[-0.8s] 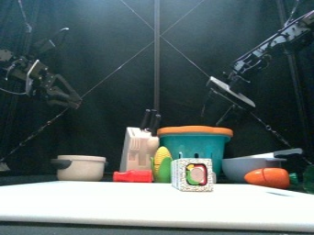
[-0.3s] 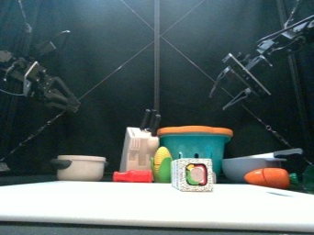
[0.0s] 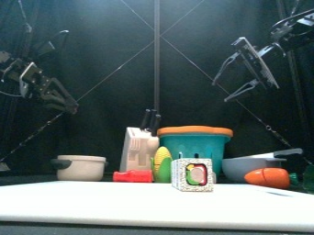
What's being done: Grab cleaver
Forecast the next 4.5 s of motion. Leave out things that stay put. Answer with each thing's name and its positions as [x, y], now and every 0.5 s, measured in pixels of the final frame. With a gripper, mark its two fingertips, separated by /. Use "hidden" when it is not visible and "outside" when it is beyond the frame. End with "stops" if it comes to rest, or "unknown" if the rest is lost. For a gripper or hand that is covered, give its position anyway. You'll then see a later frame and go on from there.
toy cleaver with black handle: [267, 156] [267, 156] [267, 156] [267, 156] [267, 156] [266, 156] [261, 155] [256, 149] [257, 141] [259, 138]
left gripper: [78, 105]/[74, 113] [79, 99]/[78, 102] [80, 99]/[78, 102] [81, 98]/[79, 103] [89, 104]/[87, 110] [103, 116]/[101, 121] [109, 120]/[107, 126] [110, 119]/[108, 125] [113, 115]/[110, 121] [116, 109]/[113, 117]
right gripper: [213, 85]/[225, 101] [223, 85]/[236, 105] [253, 101]/[269, 115] [277, 125]/[294, 132] [287, 149]/[302, 150] [287, 155]/[300, 157] [286, 154]/[293, 154] [285, 143]/[290, 143] [289, 131]/[294, 131] [294, 126]/[298, 125]

